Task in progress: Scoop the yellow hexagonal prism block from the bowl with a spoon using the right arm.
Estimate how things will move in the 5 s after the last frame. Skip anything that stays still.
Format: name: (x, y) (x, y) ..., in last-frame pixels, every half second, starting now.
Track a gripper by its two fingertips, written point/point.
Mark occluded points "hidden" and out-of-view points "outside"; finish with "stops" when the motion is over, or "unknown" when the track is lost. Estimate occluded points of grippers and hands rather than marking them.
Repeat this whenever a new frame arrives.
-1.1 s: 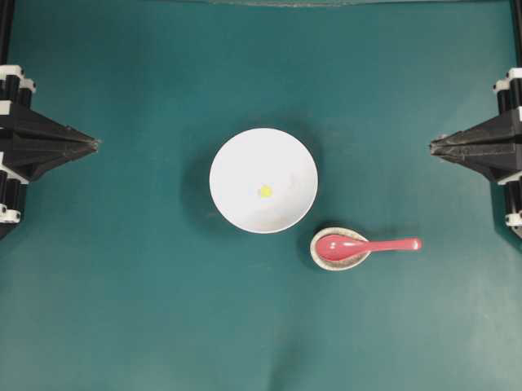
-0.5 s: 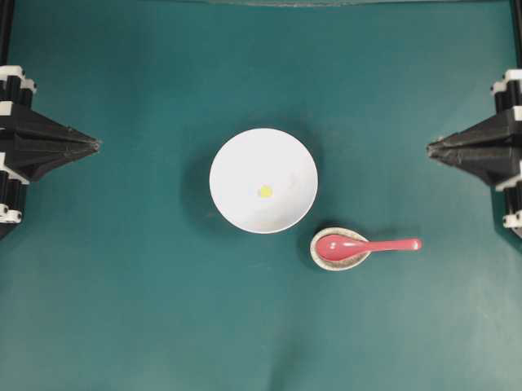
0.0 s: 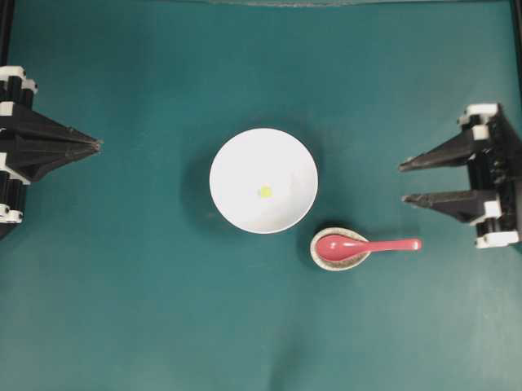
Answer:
red spoon: (365, 247) (365, 247) (365, 247) (365, 247) (365, 247) (365, 246) (359, 237) (347, 223) (318, 195) (306, 180) (305, 178)
robot's left gripper: (92, 144)/(91, 152) (92, 144)/(92, 152) (104, 147)/(104, 155) (100, 145)/(100, 153) stops
robot's right gripper: (413, 214)/(405, 158) (386, 253)/(378, 203) (381, 274)/(374, 227) (383, 271)/(377, 227) (383, 270)/(378, 226) (382, 261)/(379, 230) (384, 258)/(381, 230) (364, 237)/(364, 208) (335, 203)/(339, 176) (321, 191)/(326, 164) (317, 186)/(323, 159)

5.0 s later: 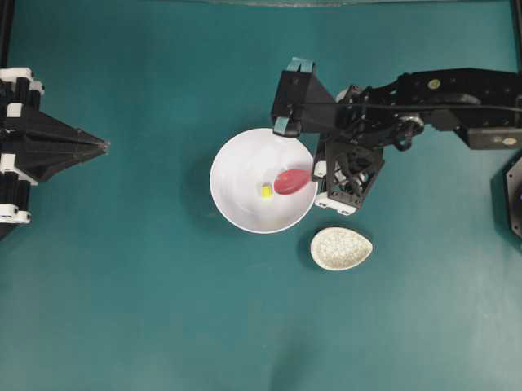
red spoon: (305, 178) (296, 188) (280, 187) (266, 183) (270, 170) (293, 166) (302, 175) (293, 180) (276, 177) (262, 170) (262, 163)
yellow hexagonal block: (265, 191) (262, 191) (246, 187) (245, 175) (266, 183) (267, 183) (264, 183) (257, 184) (243, 179) (229, 171) (226, 164)
robot's right gripper: (317, 186)/(322, 159) (308, 197)/(313, 170) (288, 196)/(293, 169) (274, 190)/(279, 163) (269, 177)/(277, 150) (307, 179)/(318, 153) (317, 185)/(328, 160) (306, 190)/(316, 165) (279, 186)/(288, 161) (263, 179)/(272, 153) (268, 174)/(277, 148)

